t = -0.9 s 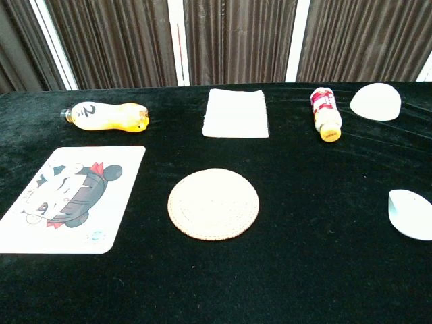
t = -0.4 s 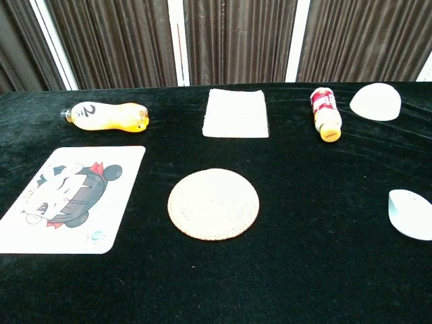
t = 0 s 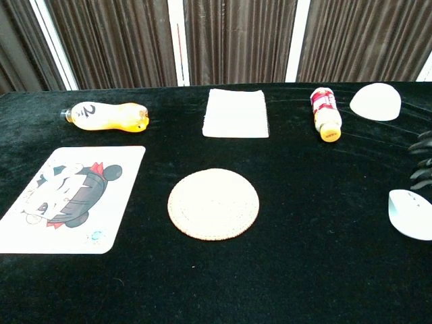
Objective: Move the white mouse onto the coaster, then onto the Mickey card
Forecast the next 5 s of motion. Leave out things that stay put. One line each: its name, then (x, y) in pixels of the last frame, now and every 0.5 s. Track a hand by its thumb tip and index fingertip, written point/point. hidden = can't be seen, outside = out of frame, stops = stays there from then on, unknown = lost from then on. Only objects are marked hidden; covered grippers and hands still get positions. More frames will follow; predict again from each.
white computer mouse: (414, 215) (414, 215) (416, 216) (404, 217) (314, 204) (233, 198) (213, 198) stops
left hand: outside outside outside outside outside outside outside outside (45, 178)/(107, 95) (153, 185)/(208, 133) (194, 206)/(240, 177)
right hand: (431, 219)/(411, 188) (431, 216)/(389, 198) (431, 219)/(391, 210) (415, 217)/(382, 212) (332, 205)/(288, 205) (259, 197)/(201, 203) (255, 184)/(168, 197) (350, 134)/(270, 96) outside outside outside

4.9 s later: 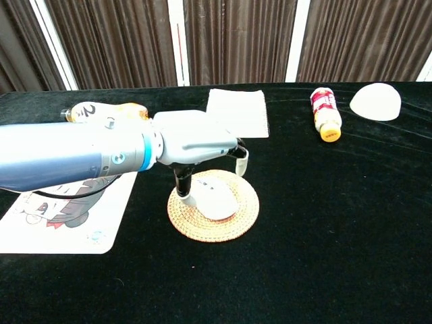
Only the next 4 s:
white computer mouse: (213, 198) (214, 198) (194, 190) (160, 180) (82, 178) (62, 208) stops
left hand: (194, 205)/(240, 174) (196, 211)/(240, 187) (178, 206)/(218, 187) (146, 197)/(183, 185) (65, 189)/(103, 187) (38, 218)/(82, 218) (36, 199)/(110, 188) (18, 149)/(86, 122) (0, 111)/(29, 59)

